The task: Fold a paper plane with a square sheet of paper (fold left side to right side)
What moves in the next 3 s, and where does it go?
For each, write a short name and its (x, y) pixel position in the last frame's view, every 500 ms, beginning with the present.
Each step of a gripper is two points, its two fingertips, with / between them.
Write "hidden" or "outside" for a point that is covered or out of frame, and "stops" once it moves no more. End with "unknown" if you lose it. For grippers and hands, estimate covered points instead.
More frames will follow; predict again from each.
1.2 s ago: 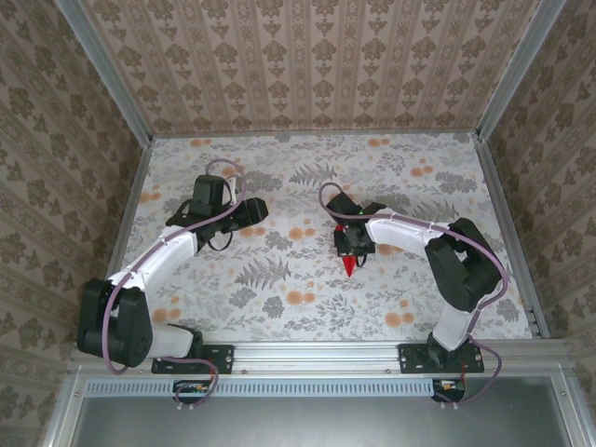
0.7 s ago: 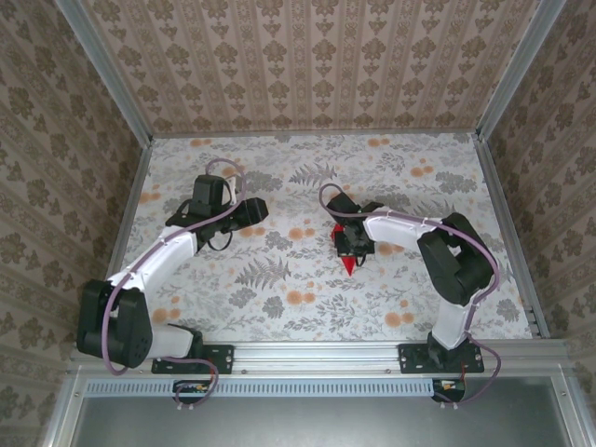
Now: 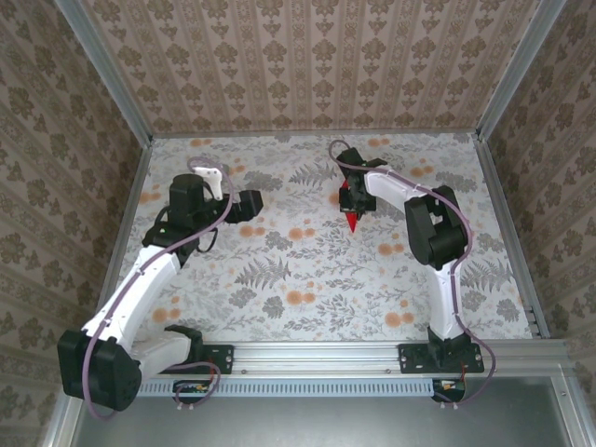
robot's left gripper: (230, 196)/(258, 196) (226, 200)/(255, 199) (221, 195)/(250, 192) (184, 189)/(215, 179) (176, 218)/(209, 216) (187, 216)/(218, 218) (182, 210)/(214, 211)
robot's right gripper: (352, 211)/(354, 211) (349, 215)/(357, 215) (351, 208)/(363, 208) (376, 193)/(412, 194) (412, 216)/(445, 222) (401, 210)/(433, 212) (401, 207)/(433, 209)

